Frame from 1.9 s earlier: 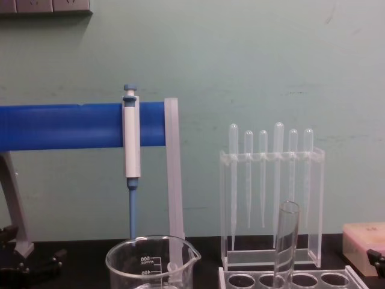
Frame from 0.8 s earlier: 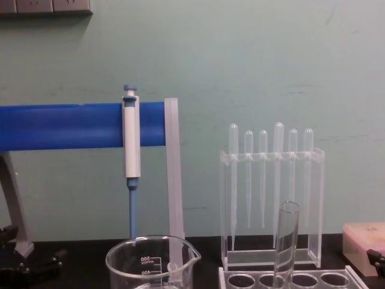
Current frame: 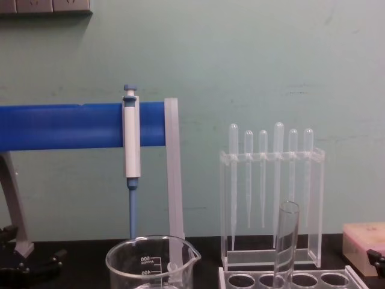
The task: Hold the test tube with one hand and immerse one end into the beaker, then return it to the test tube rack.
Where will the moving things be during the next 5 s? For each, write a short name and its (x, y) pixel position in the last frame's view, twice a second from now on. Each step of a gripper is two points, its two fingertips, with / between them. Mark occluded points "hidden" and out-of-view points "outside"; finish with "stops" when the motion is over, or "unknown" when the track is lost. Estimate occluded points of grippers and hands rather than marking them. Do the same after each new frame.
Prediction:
glass test tube: (283, 272) (283, 272) (283, 272) (283, 272) (283, 272) (283, 272) (283, 272) (283, 272) (283, 272) (283, 270) (284, 255)
robot's right gripper: (374, 257)/outside (372, 244)/outside (377, 212)/outside (370, 263)/outside (347, 287)/(350, 230) (306, 272)/(315, 222) (278, 258)/(291, 214) (268, 262)/(282, 217) (269, 254)/(280, 220) (275, 242)/(279, 229) (277, 240)/(280, 229)

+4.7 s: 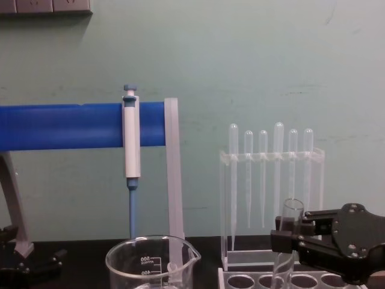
glass test tube: (283, 270) (284, 246) (286, 222) (267, 185) (227, 158) (193, 169) (166, 183) (164, 205) (162, 227) (160, 246) (160, 248)
robot's right gripper: (276, 241)/(280, 230) (278, 229)/(281, 218) (280, 182)/(283, 173) (265, 137)/(269, 132) (221, 109)/(226, 105) (171, 97)/(176, 94) (159, 137)/(165, 132) (156, 171)/(162, 165) (153, 199)/(159, 192) (149, 206)/(154, 199) (150, 211)/(156, 203)

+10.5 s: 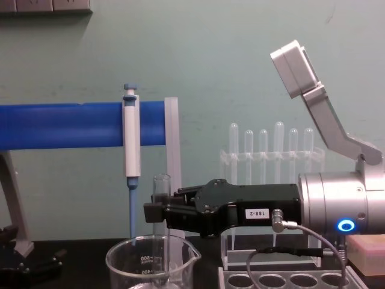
glass test tube: (160, 250) (160, 250) (160, 250) (160, 250) (160, 250) (160, 250) (160, 250) (160, 250) (160, 250) (160, 247) (158, 227)
robot's right gripper: (150, 212)/(155, 204) (150, 212)/(155, 204) (150, 212)/(155, 204) (150, 212)/(155, 204) (150, 212)/(155, 204) (150, 212)/(155, 204) (150, 212)/(155, 204) (150, 212)/(155, 204) (150, 212)/(155, 204) (150, 212)/(155, 204) (149, 192)/(155, 185)

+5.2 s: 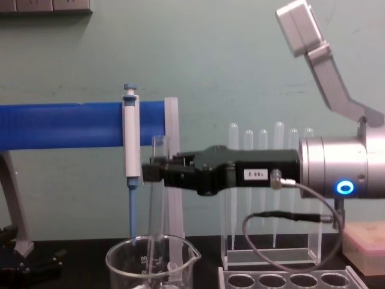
glass test tube: (157, 219) (166, 176) (195, 147) (252, 153) (285, 178) (286, 197) (288, 216) (287, 231) (286, 246) (286, 259) (289, 266)
robot's right gripper: (148, 173)/(154, 167) (149, 127)/(155, 123) (181, 94)/(186, 91) (251, 109)/(254, 105) (280, 134)/(283, 129) (283, 156)/(286, 150) (282, 174)/(285, 168) (282, 188)/(285, 182) (279, 212)/(282, 205) (276, 225)/(279, 217) (274, 225)/(279, 214)

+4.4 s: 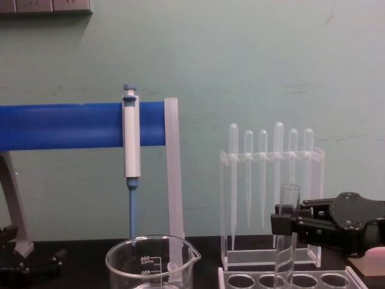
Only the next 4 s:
glass test tube: (285, 258) (288, 265) (290, 271) stops
robot's right gripper: (276, 224)/(279, 216) (275, 224)/(279, 216) (270, 231)/(280, 208) (269, 222)/(281, 191) (280, 149)/(298, 130) (332, 188)/(374, 179) (347, 212)/outside stops

